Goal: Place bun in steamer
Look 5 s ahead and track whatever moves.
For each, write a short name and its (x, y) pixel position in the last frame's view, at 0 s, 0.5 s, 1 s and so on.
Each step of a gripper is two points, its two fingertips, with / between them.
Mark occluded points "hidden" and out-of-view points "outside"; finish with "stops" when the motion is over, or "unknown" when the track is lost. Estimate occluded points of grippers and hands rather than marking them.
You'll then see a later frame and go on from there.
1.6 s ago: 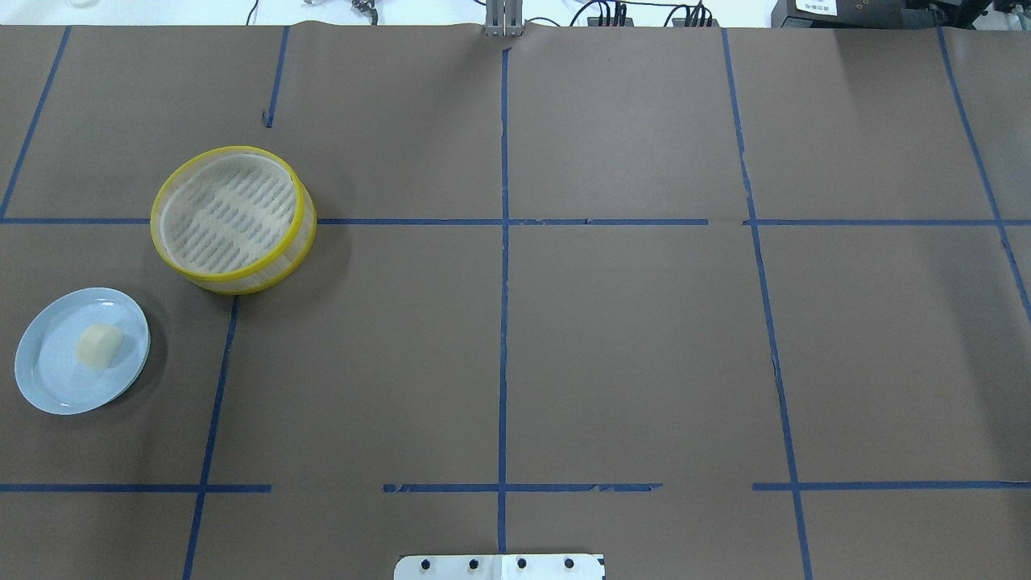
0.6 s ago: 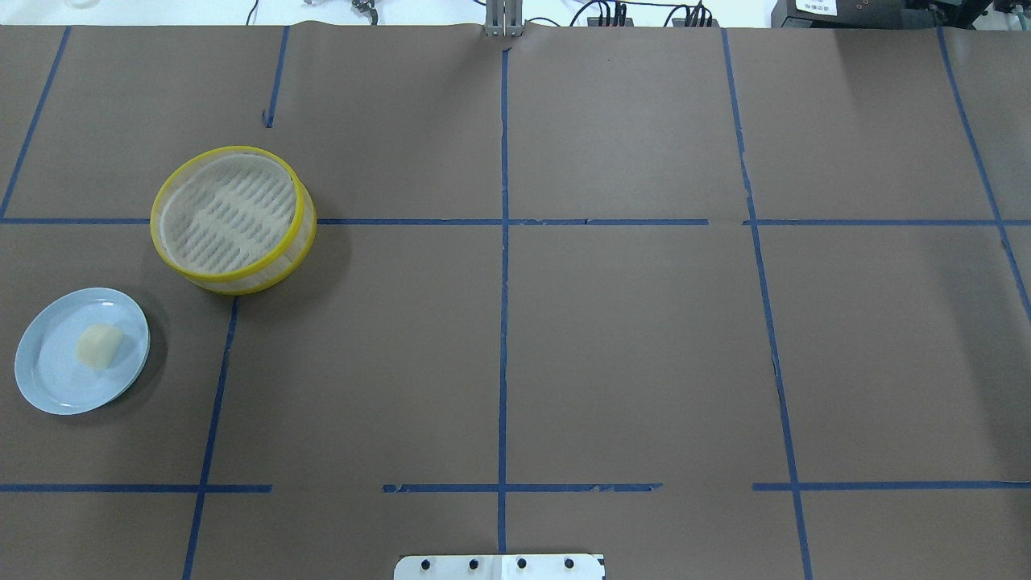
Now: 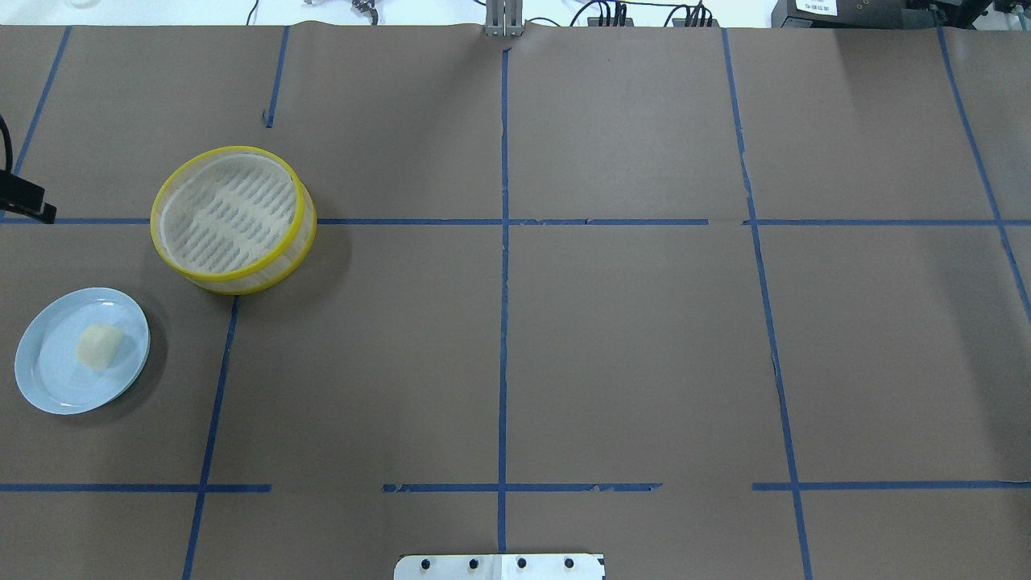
white bun: (100, 345) (100, 345) (100, 345) (100, 345) (100, 345) (100, 345) (100, 345) (100, 345) (96, 349) (77, 346) (92, 267)
robot's left gripper: outside/(48, 216) (18, 310)/(81, 312) (43, 342)/(103, 345) (61, 335)/(120, 339) (65, 338)/(119, 342) (73, 339)/(117, 343) (85, 344)/(121, 347) (96, 347)/(116, 349) (98, 349)/(104, 350) (63, 335)/(68, 335) (68, 234)/(73, 235)

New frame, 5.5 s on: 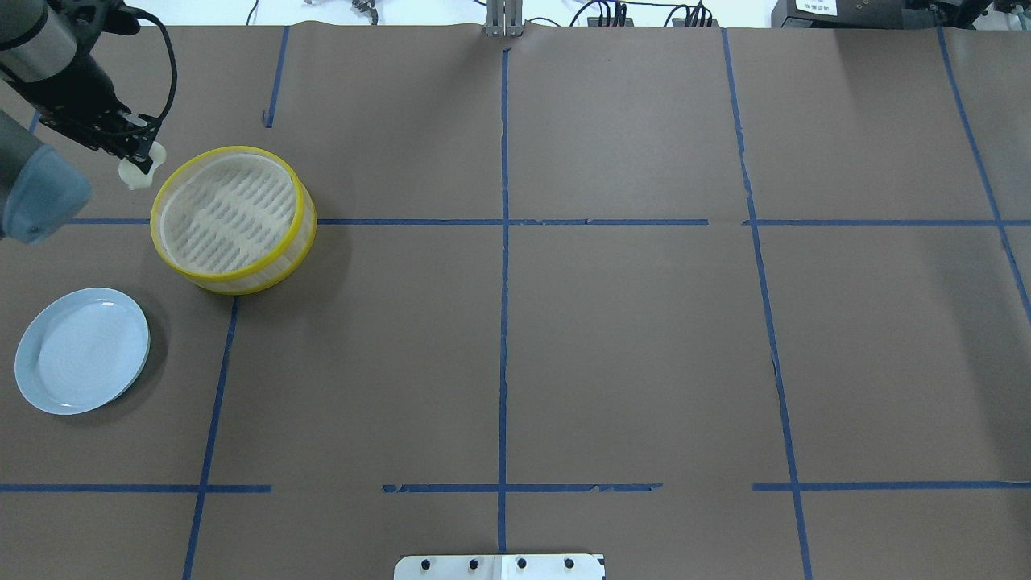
white bun: (140, 166) (190, 183) (209, 199) (224, 211) stops
robot's left gripper: (144, 167)/(149, 168) (192, 183)/(200, 184) (209, 200)/(226, 203) (222, 210)/(238, 213) (223, 215)/(239, 218) (213, 211)/(247, 217) (200, 198)/(252, 208) (128, 143)/(187, 153) outside/(51, 135) outside outside

